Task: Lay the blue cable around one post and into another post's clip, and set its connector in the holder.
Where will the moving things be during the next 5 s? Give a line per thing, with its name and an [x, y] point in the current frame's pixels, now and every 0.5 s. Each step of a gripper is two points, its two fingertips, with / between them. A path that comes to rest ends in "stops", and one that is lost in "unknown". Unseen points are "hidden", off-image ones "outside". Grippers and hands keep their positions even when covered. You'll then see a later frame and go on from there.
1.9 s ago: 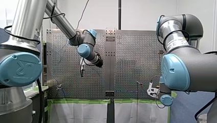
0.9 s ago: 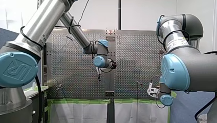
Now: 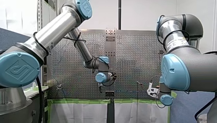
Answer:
left gripper: [116, 74]/[115, 78] [118, 80]/[117, 84] [117, 89]/[116, 93] [116, 94]/[115, 98] [117, 93]/[116, 97] [117, 91]/[116, 95] [116, 90]/[116, 94] [116, 88]/[115, 93] [115, 88]/[115, 92] stops

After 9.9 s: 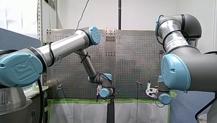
blue cable: [83, 96] [83, 96] [84, 96] [85, 95] [86, 94] [88, 94] [89, 93] [91, 92] [92, 91] stops
left gripper: [114, 89]/[114, 90] [114, 90]/[114, 91] [115, 90]/[115, 91] [117, 90]/[117, 91] [120, 90]/[120, 91] [123, 90]/[123, 91] [126, 89]/[125, 90] [127, 88]/[126, 89] [127, 87]/[127, 88] [127, 86]/[127, 87] [128, 85]/[127, 86]
right gripper: [153, 89]/[153, 90] [153, 89]/[153, 90] [153, 89]/[153, 90] [154, 89]/[154, 90] [156, 89]/[156, 90] [158, 88]/[158, 89] [160, 87]/[160, 89] [162, 87]/[162, 88] [163, 86]/[163, 87] stops

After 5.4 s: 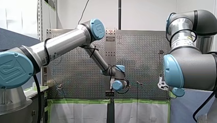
left gripper: [129, 82]/[128, 83] [129, 82]/[128, 83] [128, 82]/[128, 83] [129, 82]/[128, 83] [129, 82]/[129, 83] [128, 82]/[128, 83] [128, 83]/[127, 84] [127, 85]/[127, 86] [127, 85]/[127, 86] stops

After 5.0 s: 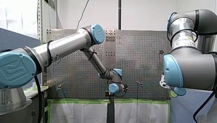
left gripper: [127, 87]/[127, 88] [127, 87]/[126, 88] [126, 87]/[126, 88] [127, 87]/[126, 88] [127, 87]/[126, 88] [127, 87]/[127, 88] [127, 84]/[127, 85] [127, 83]/[126, 84] [127, 83]/[127, 84] [128, 83]/[128, 84] [131, 82]/[131, 84]

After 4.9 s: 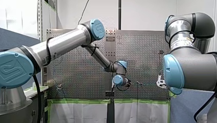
left gripper: [131, 81]/[131, 83] [134, 84]/[133, 87] [133, 83]/[132, 87] [133, 83]/[132, 87] [133, 83]/[132, 87] [133, 83]/[132, 87] [133, 83]/[132, 87] [131, 81]/[130, 85] [128, 77]/[127, 82] [124, 72]/[123, 76] [120, 67]/[119, 71]

